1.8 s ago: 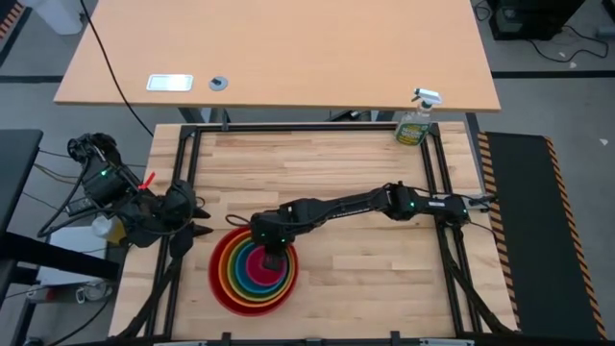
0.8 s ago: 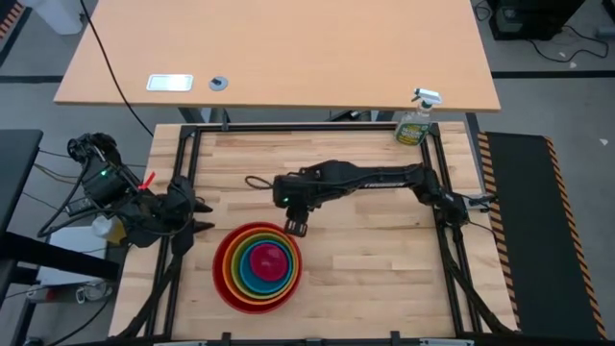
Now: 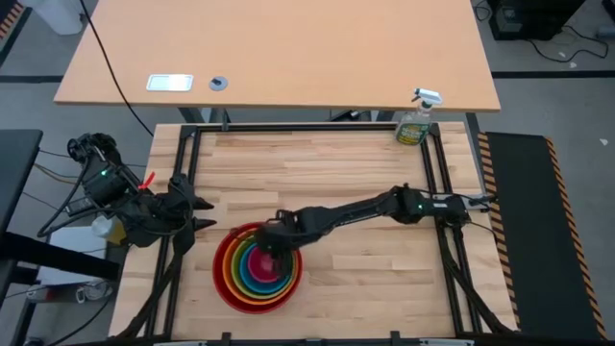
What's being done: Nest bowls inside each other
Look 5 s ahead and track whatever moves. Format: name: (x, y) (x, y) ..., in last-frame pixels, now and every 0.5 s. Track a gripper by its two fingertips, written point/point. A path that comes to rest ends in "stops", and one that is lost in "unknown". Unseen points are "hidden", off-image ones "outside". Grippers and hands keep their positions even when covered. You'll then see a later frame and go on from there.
robot's left gripper: (214, 208)/(216, 222) (214, 214)/(214, 229) (203, 199)/(203, 210) (212, 202)/(213, 212) (205, 177)/(206, 183) (198, 157)/(200, 163) (201, 160)/(202, 164) (209, 176)/(209, 184) (261, 185)/(263, 194) (260, 177)/(262, 183) (245, 167)/(247, 172)
robot's right gripper: (273, 253)/(274, 244) (280, 233)/(282, 224) (287, 216)/(288, 207) (313, 194)/(316, 188) (351, 171)/(353, 169) (371, 168)/(372, 166) (378, 170)/(378, 169) (383, 161)/(382, 160) (406, 148)/(402, 146) (411, 151)/(408, 149) (411, 151)/(410, 150)

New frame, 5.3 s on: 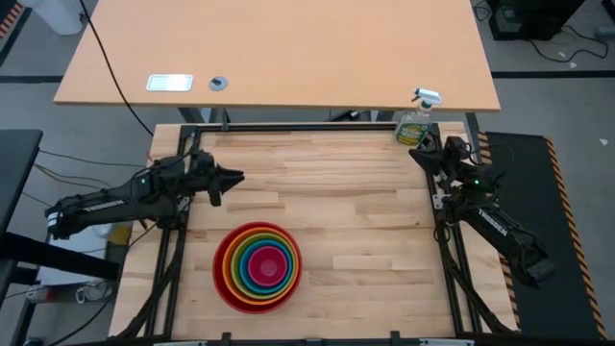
robot's left gripper: (243, 174)/(244, 178) (247, 178)/(248, 182) (247, 184)/(248, 188) (247, 189)/(249, 193) (247, 189)/(249, 192) (247, 189)/(249, 193) (247, 189)/(249, 193) (247, 189)/(249, 193) (243, 183)/(244, 187) (242, 182)/(243, 186) (238, 179)/(239, 183)
robot's right gripper: (411, 151)/(410, 150) (407, 152)/(406, 151) (402, 155)/(401, 154) (404, 150)/(403, 148) (402, 153)/(402, 152) (407, 178)/(406, 176) (419, 190)/(418, 188) (394, 194)/(392, 193) stops

